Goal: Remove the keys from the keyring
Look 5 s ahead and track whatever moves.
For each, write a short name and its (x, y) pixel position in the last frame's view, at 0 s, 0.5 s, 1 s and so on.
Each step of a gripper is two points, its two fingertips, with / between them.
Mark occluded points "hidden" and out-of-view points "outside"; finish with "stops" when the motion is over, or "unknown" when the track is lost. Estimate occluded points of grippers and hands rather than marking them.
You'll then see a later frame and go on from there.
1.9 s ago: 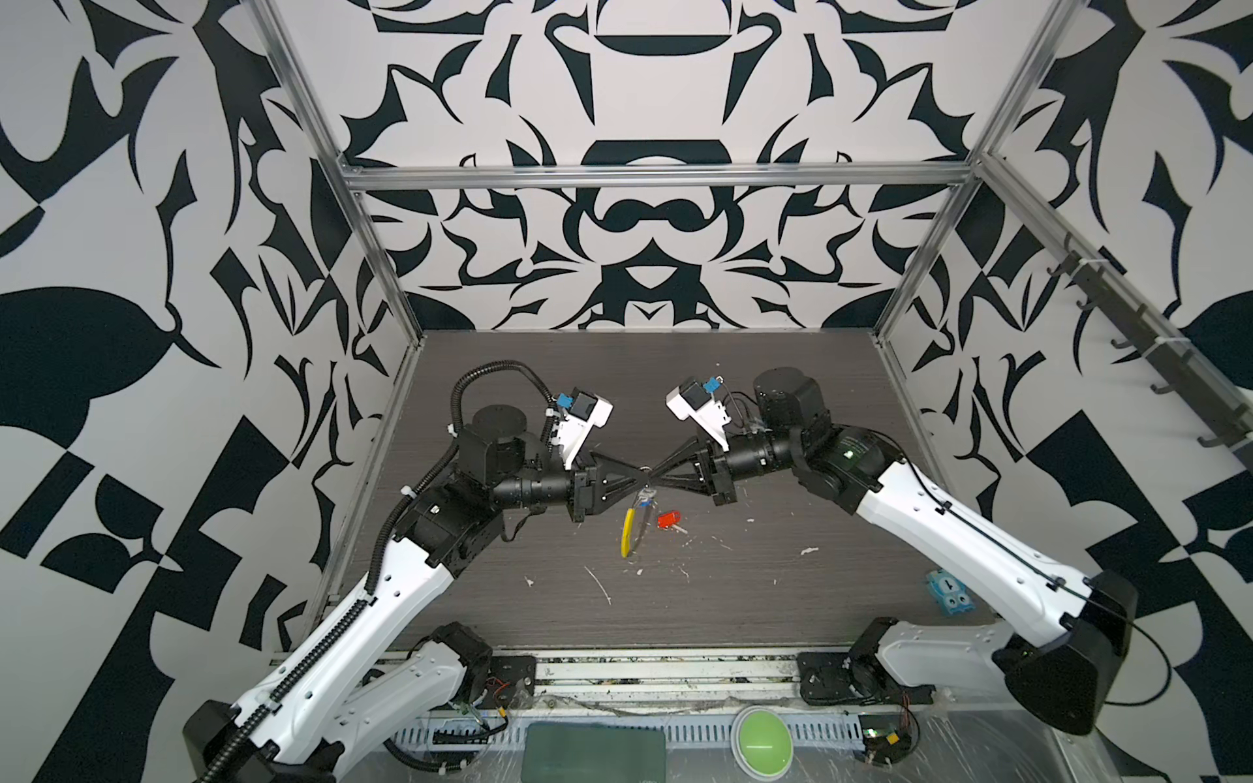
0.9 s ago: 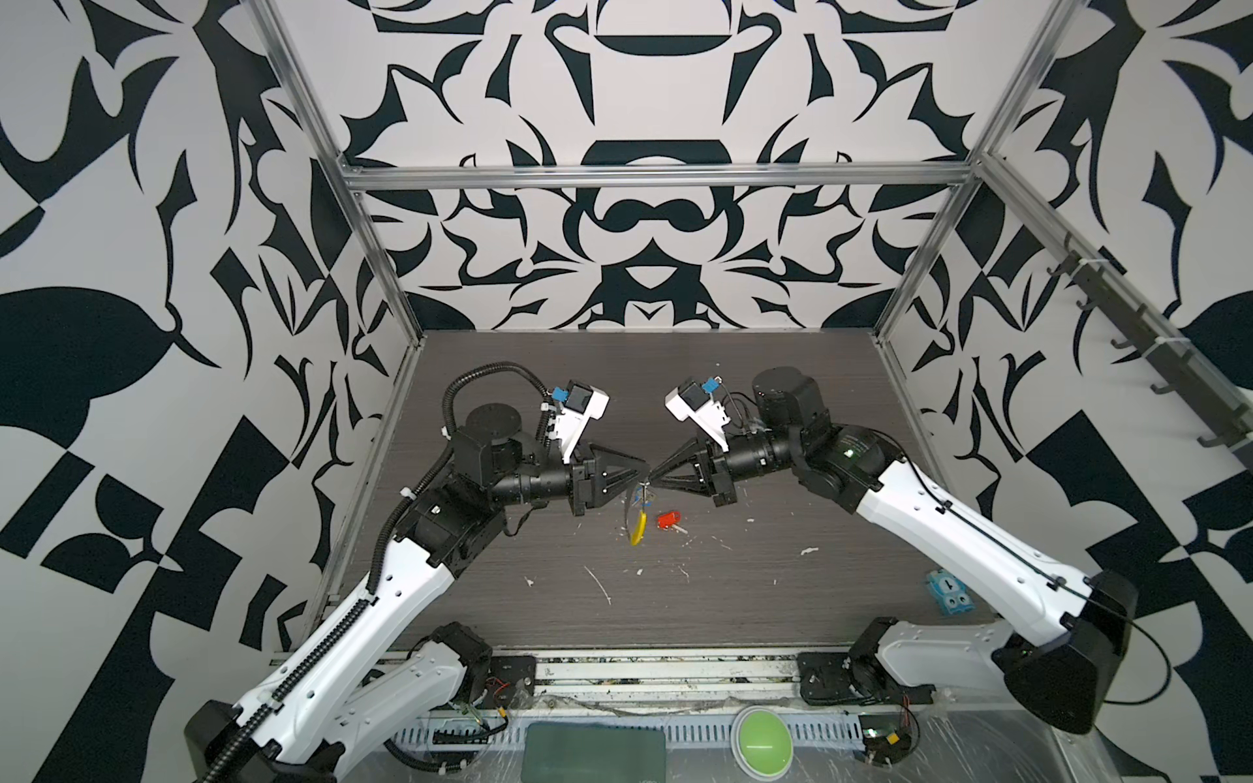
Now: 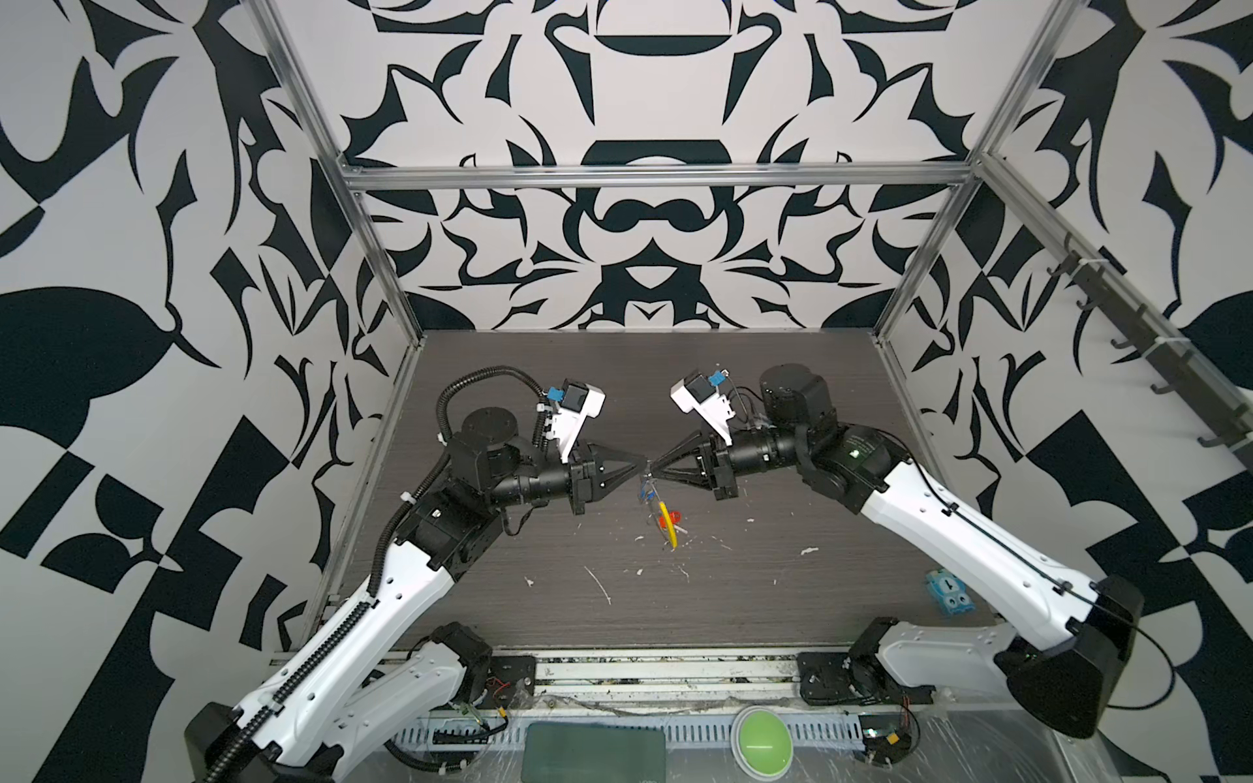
metal keyring with yellow sleeve: (662, 515) (638, 501) (634, 491) (632, 486) (638, 499) (644, 512) (648, 527) (648, 532) (644, 536) (642, 511) (637, 494)
blue-headed key: (644, 493) (630, 485) (623, 472) (619, 465) (628, 477) (637, 490) (652, 509) (644, 513) (650, 517) (641, 491) (633, 472)
robot's left gripper: (646, 463)/(646, 463) (628, 455)/(628, 455) (616, 432)/(616, 432) (616, 430)/(616, 430) (615, 429)/(615, 429) (611, 437)/(620, 451) (630, 472)/(636, 482) (635, 486)/(639, 493) (639, 491)/(639, 493) (633, 478)/(633, 478) (625, 450)/(626, 450)
robot's right gripper: (652, 472)/(652, 471) (663, 455)/(666, 440) (634, 435)/(637, 423) (627, 434)/(627, 426) (623, 436)/(623, 436) (641, 460)/(641, 459) (646, 483)/(646, 482) (647, 492)/(647, 492) (645, 492)/(645, 492) (653, 474)/(656, 462) (635, 448)/(639, 435)

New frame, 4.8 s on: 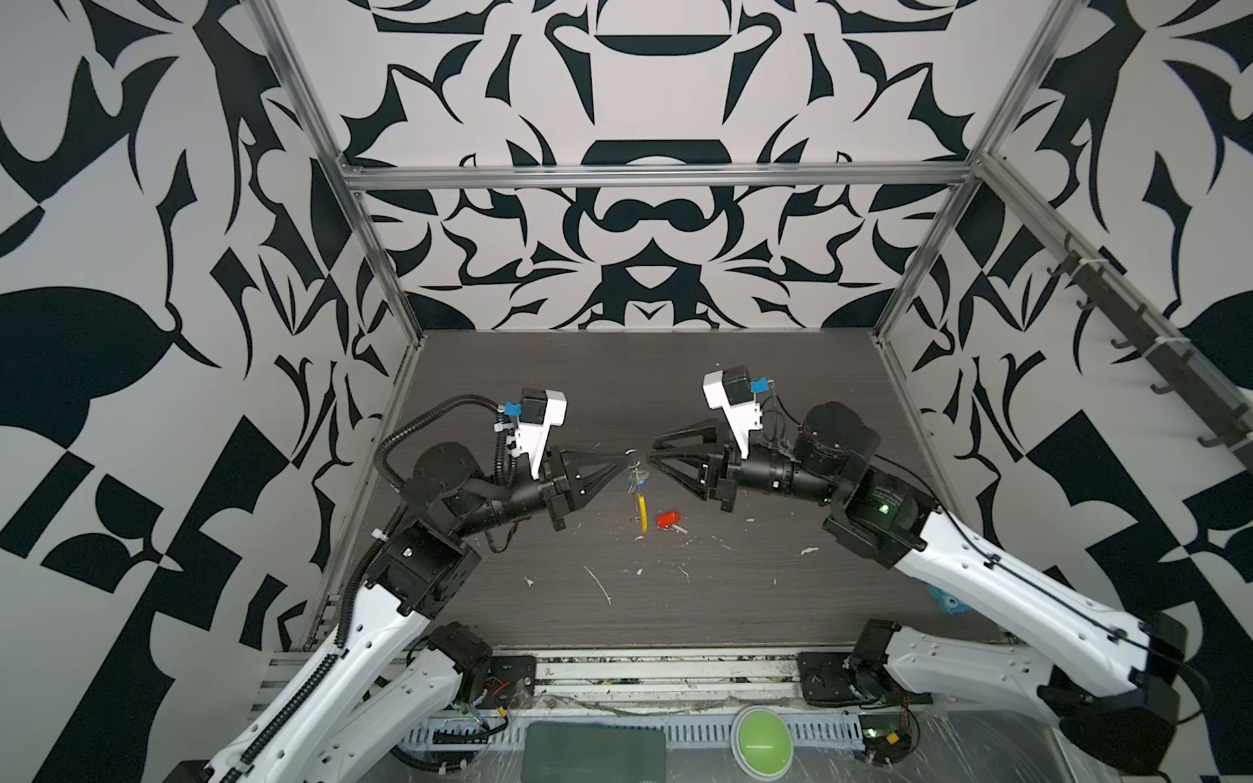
metal keyring with yellow sleeve: (640, 497) (634, 489) (632, 495) (632, 497) (646, 507) (651, 527) (656, 531) (662, 536) (656, 530) (645, 503) (640, 463)
blue-headed key: (636, 478) (629, 466) (630, 468) (629, 470) (642, 483) (641, 505) (643, 516) (646, 521) (643, 513) (636, 491) (630, 461)
robot's left gripper: (627, 459)/(627, 460) (623, 445)/(623, 445) (622, 445)/(622, 446) (620, 442)/(623, 447) (620, 449)/(627, 461) (634, 476)/(638, 483) (637, 486)/(641, 492) (645, 493)/(646, 496) (642, 489)/(642, 489) (623, 453)/(623, 454) (625, 439)/(626, 439)
robot's right gripper: (648, 457)/(652, 442) (632, 441)/(634, 431) (628, 443)/(629, 434) (629, 443)/(629, 443) (643, 464)/(643, 464) (641, 485)/(641, 484) (647, 494)/(647, 494) (647, 495)/(647, 495) (646, 492)/(647, 484) (656, 480)/(664, 453) (636, 478)/(650, 453)

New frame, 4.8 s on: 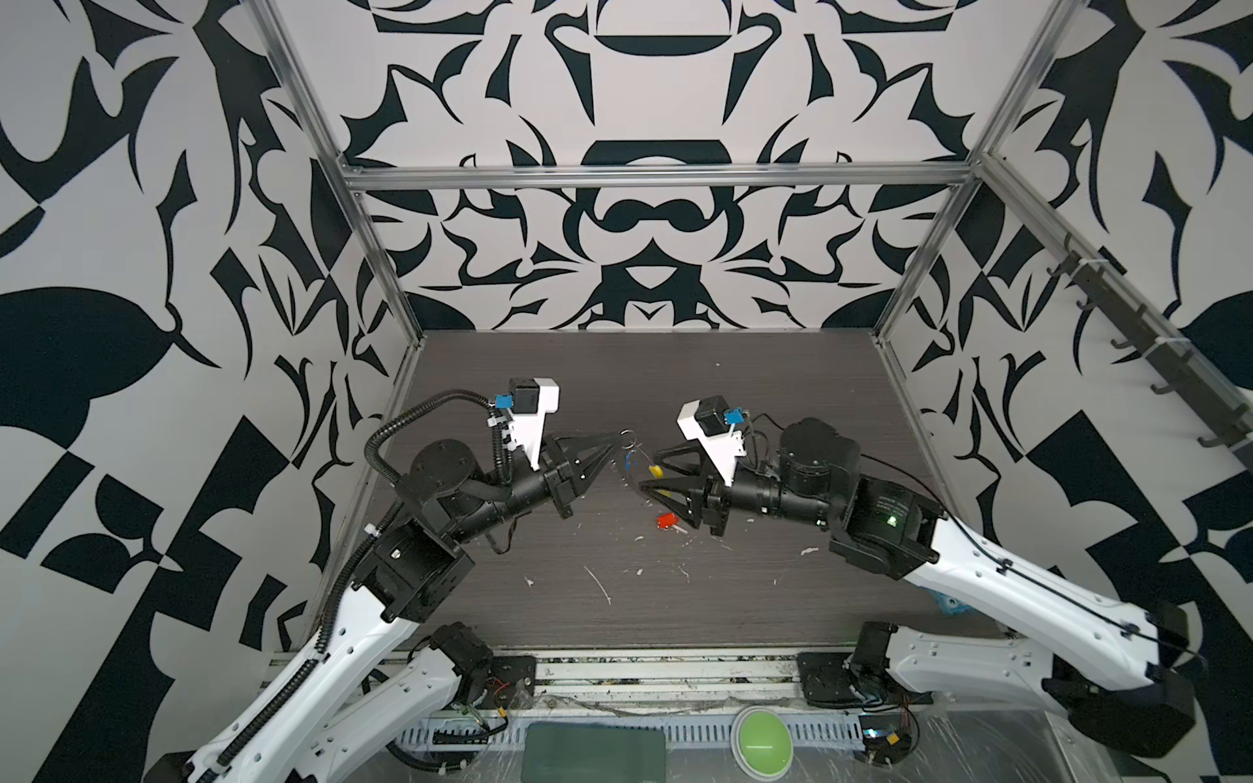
metal keyring with yellow sleeve: (640, 462) (640, 466) (639, 470) (637, 474) (635, 477) (624, 487) (634, 496) (642, 503) (644, 501) (641, 515) (652, 532)
blue-headed key: (629, 462) (632, 458) (632, 460) (632, 461) (633, 462) (634, 466) (636, 476) (638, 484) (638, 484) (649, 502) (659, 514)
robot's left gripper: (622, 438)/(622, 439) (623, 438)/(623, 438) (623, 438)/(623, 438) (620, 434)/(620, 434) (623, 432)/(623, 432) (620, 446)/(621, 446) (624, 454)/(624, 455) (630, 457)/(630, 458) (630, 458)/(630, 459) (624, 456)/(636, 476) (646, 481)/(653, 494)
robot's right gripper: (641, 483)/(653, 457) (639, 473)/(647, 459) (641, 470)/(642, 467) (639, 470)/(641, 467) (634, 473)/(636, 470) (642, 503)/(651, 479) (663, 442)/(671, 421) (642, 457)/(643, 442) (639, 456)/(639, 452) (646, 471)/(646, 470) (659, 481)/(659, 481)

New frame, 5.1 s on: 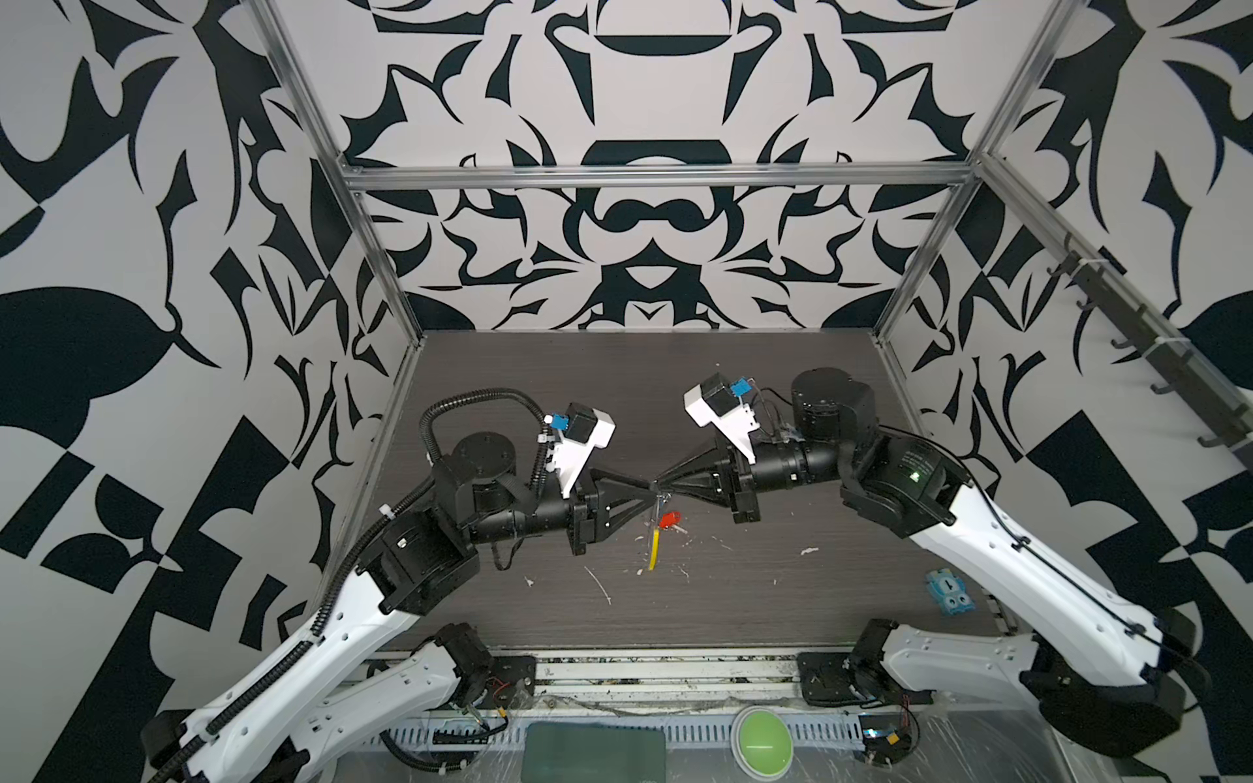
metal keyring with yellow sleeve: (654, 534) (654, 537) (649, 537) (653, 518) (644, 515) (646, 511) (638, 505) (634, 507) (626, 510) (617, 514) (615, 515)
blue-headed key: (660, 515) (658, 516) (658, 515) (652, 499) (646, 493) (644, 491) (640, 484) (640, 484) (637, 485) stops
robot's left gripper: (649, 487)/(655, 498) (651, 493)/(654, 498) (655, 497)/(655, 498) (642, 481)/(642, 481) (638, 473)/(639, 474) stops
robot's right gripper: (659, 483)/(659, 483) (657, 488)/(657, 487) (657, 489)/(657, 489) (678, 479)/(682, 458) (655, 491)/(661, 468) (649, 496)/(655, 472) (645, 496)/(654, 469) (626, 500)/(637, 472) (634, 479)/(638, 470) (634, 479)/(635, 477) (627, 502)/(632, 487)

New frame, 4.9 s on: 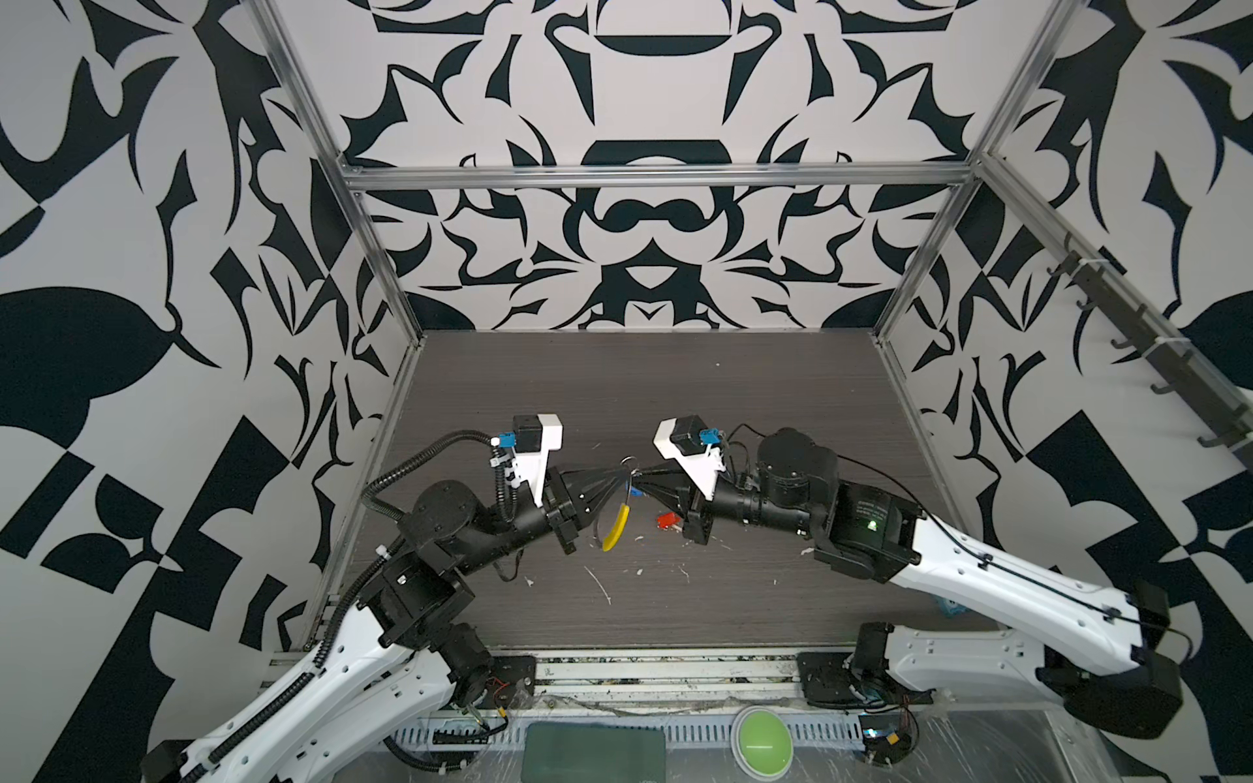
metal keyring with yellow sleeve: (613, 515) (621, 517) (633, 527) (631, 530) (625, 520) (638, 531) (639, 544) (653, 547) (645, 551) (652, 545) (638, 518)
blue-headed key: (632, 491) (627, 497) (630, 502) (630, 506) (627, 505) (630, 517) (645, 523) (650, 527) (649, 530) (645, 523) (635, 500)
robot's left gripper: (629, 470)/(630, 470) (621, 477)/(621, 478) (621, 482)/(621, 483) (621, 484)/(621, 484) (618, 482)/(618, 483) (609, 472)/(623, 495) (631, 488)/(638, 501) (641, 500)/(646, 508) (647, 502)/(650, 507) (646, 504)/(647, 504) (630, 477)/(630, 477)
robot's right gripper: (630, 483)/(631, 481) (647, 498)/(654, 471) (629, 480)/(628, 456) (625, 485)/(623, 470) (623, 485)/(623, 480) (628, 494)/(628, 494) (646, 501)/(646, 501) (652, 510)/(652, 510) (652, 510)/(652, 510) (648, 514)/(650, 502) (653, 494)/(662, 468)

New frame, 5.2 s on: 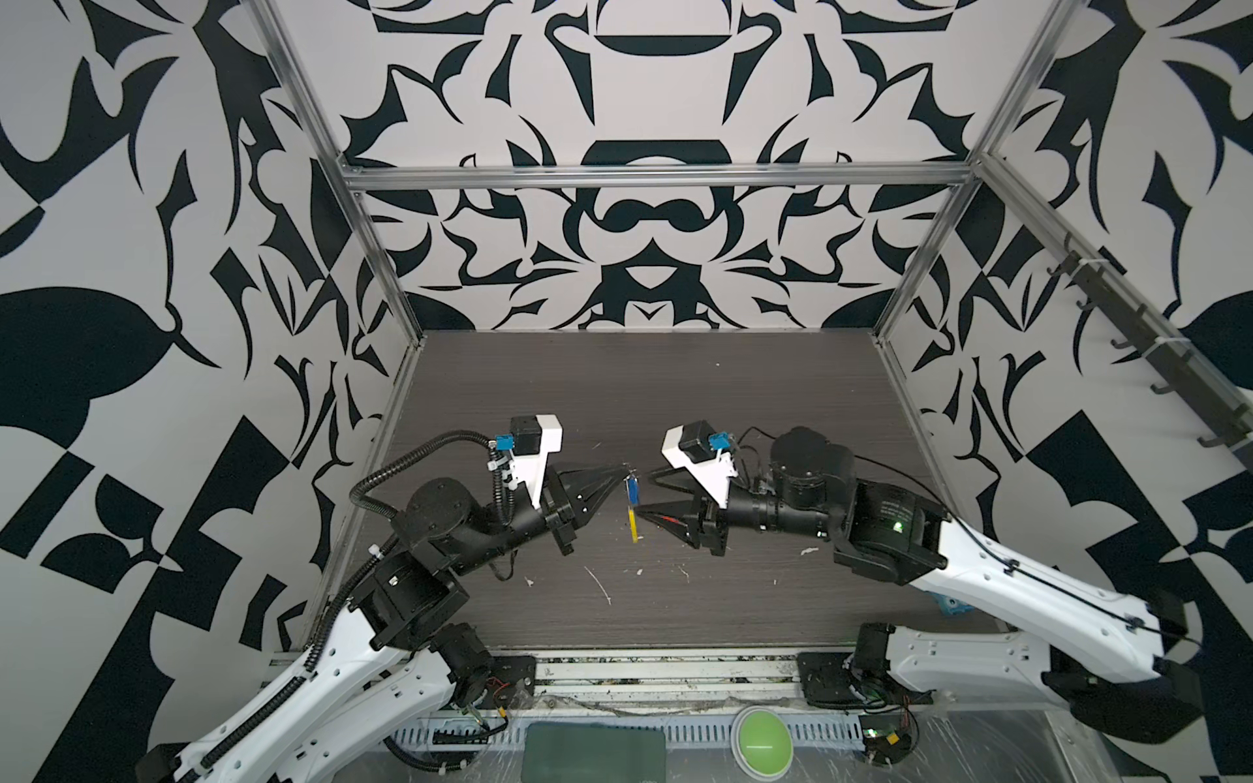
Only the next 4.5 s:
metal keyring with yellow sleeve: (632, 509) (630, 507) (632, 509) (621, 512) (599, 518) (621, 528) (630, 534) (630, 534) (626, 538) (623, 542)
blue-headed key: (632, 491) (632, 482) (631, 480) (628, 482) (623, 494) (625, 506) (629, 511) (629, 515) stops
robot's left gripper: (627, 468)/(627, 469) (628, 459)/(628, 459) (628, 459)/(628, 460) (627, 461)/(627, 461) (623, 468)/(624, 468) (623, 477)/(623, 477) (626, 484)/(626, 484) (626, 483)/(626, 484) (625, 482)/(625, 483) (620, 472)/(631, 494)
robot's right gripper: (636, 509)/(645, 478) (625, 490)/(639, 460) (627, 480)/(633, 469) (628, 487)/(628, 485) (618, 499)/(619, 497) (639, 520)/(646, 492) (634, 486)/(635, 461) (630, 494)/(628, 477) (627, 494)/(626, 489) (631, 504)/(631, 503)

